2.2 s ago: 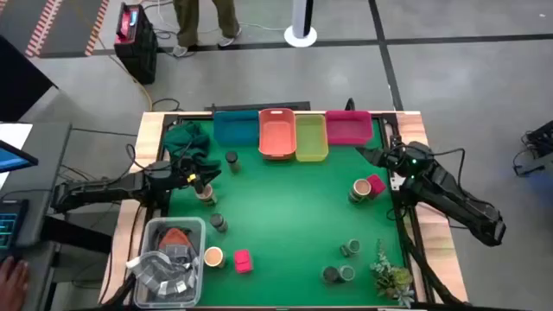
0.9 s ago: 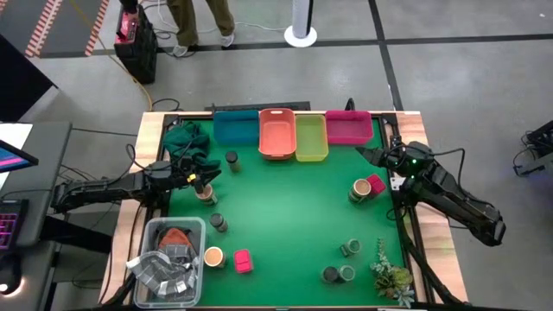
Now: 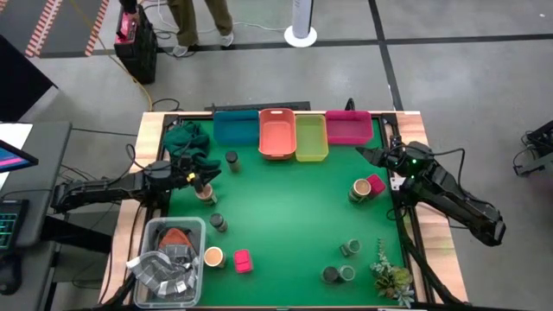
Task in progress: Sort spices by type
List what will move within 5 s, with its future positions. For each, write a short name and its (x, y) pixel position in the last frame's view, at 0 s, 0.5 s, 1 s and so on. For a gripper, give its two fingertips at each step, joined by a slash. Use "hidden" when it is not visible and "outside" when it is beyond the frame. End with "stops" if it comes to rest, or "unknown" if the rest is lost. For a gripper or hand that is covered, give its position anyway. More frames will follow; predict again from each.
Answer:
robot's left gripper: (219, 167)/(221, 172) (218, 164)/(220, 165) (213, 153)/(214, 152) (210, 137)/(215, 141) (208, 137)/(217, 145) (209, 136)/(218, 146) (210, 139)/(219, 148) stops
robot's right gripper: (355, 147)/(360, 148) (356, 147)/(360, 148) (353, 162)/(355, 156) (346, 161)/(353, 149) (346, 170)/(352, 151) (358, 178)/(363, 158) (364, 190)/(361, 168) (366, 194)/(363, 172) (365, 195)/(362, 174) (364, 200)/(361, 178) (364, 204)/(360, 184)

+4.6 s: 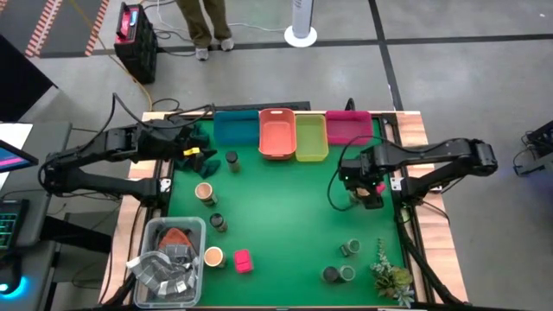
paper cup: (359, 191) (359, 192) (349, 190) (320, 169) (307, 129) (315, 125) (319, 128) stops
robot's left gripper: (208, 141)/(217, 150) (208, 141)/(217, 151) (208, 142)/(217, 151) (210, 147)/(217, 156) (209, 150)/(217, 158) (206, 145)/(215, 152) (206, 144)/(215, 152) (206, 146)/(215, 154) (204, 152)/(213, 161) (207, 157)/(214, 168) (199, 182)/(205, 196)
robot's right gripper: (366, 201)/(363, 179) (362, 204)/(359, 185) (355, 200)/(352, 184) (321, 181)/(321, 165) (314, 142)/(316, 127) (316, 128)/(321, 115) (310, 127)/(314, 112) (310, 135)/(317, 117) (313, 199)/(317, 175) (323, 217)/(330, 192) (318, 201)/(325, 177)

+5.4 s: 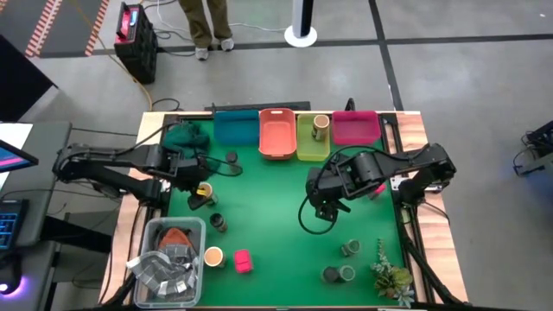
paper cup: (206, 194) (207, 194) (208, 194) (208, 194) (214, 192) (240, 182) (281, 166) (298, 152) (308, 137) (306, 141) (306, 142)
robot's left gripper: (199, 183)/(205, 197) (201, 185)/(209, 201) (204, 181)/(209, 202) (208, 183)/(210, 203) (212, 187)/(213, 201) (242, 176)/(241, 191) (282, 156)/(282, 170) (309, 136)/(312, 150) (306, 124)/(310, 138) (303, 131)/(306, 144) (305, 127)/(309, 143)
robot's right gripper: (318, 200)/(325, 175) (314, 200)/(322, 176) (311, 199)/(319, 175) (311, 199)/(319, 175) (318, 194)/(326, 170) (320, 184)/(330, 161) (323, 195)/(332, 172) (332, 194)/(346, 175) (324, 193)/(338, 174) (323, 189)/(338, 170) (323, 188)/(337, 170)

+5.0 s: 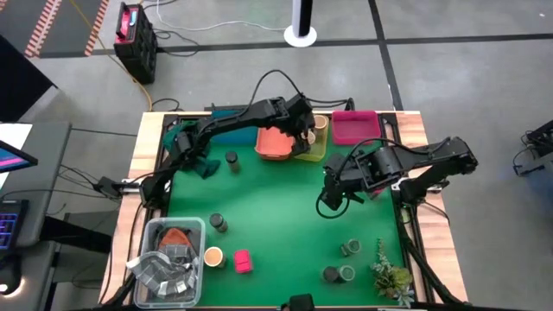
robot's left gripper: (305, 127)/(309, 143) (279, 130)/(282, 146) (225, 201)/(221, 220) (223, 229)/(219, 250) (224, 244)/(223, 265) (219, 245)/(217, 267) (223, 246)/(219, 267) (218, 248)/(214, 269) (218, 249)/(215, 265) (219, 249)/(217, 263) (214, 246)/(214, 268)
robot's right gripper: (323, 188)/(337, 170) (331, 173)/(348, 156) (325, 168)/(342, 150) (324, 160)/(339, 141) (324, 169)/(337, 148) (314, 170)/(327, 149) stops

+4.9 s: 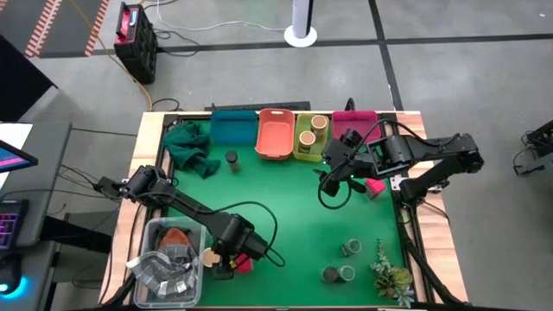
paper cup: (213, 257) (212, 257) (212, 256) (213, 253) (213, 252) (215, 245) (227, 234) (252, 204) (274, 169) (291, 139) (296, 131)
robot's left gripper: (216, 248)/(216, 269) (212, 244)/(210, 268) (212, 242)/(208, 266) (210, 239)/(206, 263) (211, 243)/(208, 260) (209, 238)/(208, 255) (222, 229)/(224, 246) (246, 198)/(249, 213) (272, 158)/(274, 172) (293, 130)/(297, 142) (288, 130)/(293, 139)
robot's right gripper: (314, 169)/(326, 147) (313, 169)/(326, 147) (313, 169)/(326, 147) (313, 169)/(326, 147) (313, 169)/(326, 147) (313, 169)/(325, 147) (313, 169)/(325, 147) (319, 167)/(332, 146) (329, 169)/(347, 155) (328, 172)/(347, 160) (328, 152)/(345, 138)

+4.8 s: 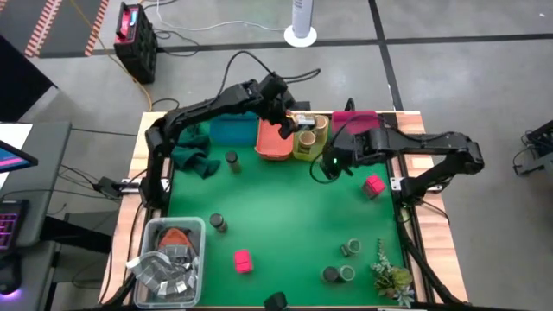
paper cup: (302, 120) (289, 147) (274, 187) (269, 198) stops
robot's left gripper: (292, 120)/(298, 130) (278, 142)/(280, 155) (267, 179)/(266, 192) (257, 188)/(254, 203) (257, 186)/(254, 202) (249, 153)/(252, 170) (225, 144)/(232, 160) (217, 143)/(226, 158) stops
robot's right gripper: (328, 160)/(346, 147) (328, 151)/(343, 136) (326, 170)/(341, 154) (328, 184)/(342, 169) (327, 184)/(342, 169) (309, 190)/(321, 172) (282, 210)/(287, 187) (264, 203)/(268, 181) (262, 205)/(265, 183) (264, 202)/(266, 181) (266, 209)/(268, 189)

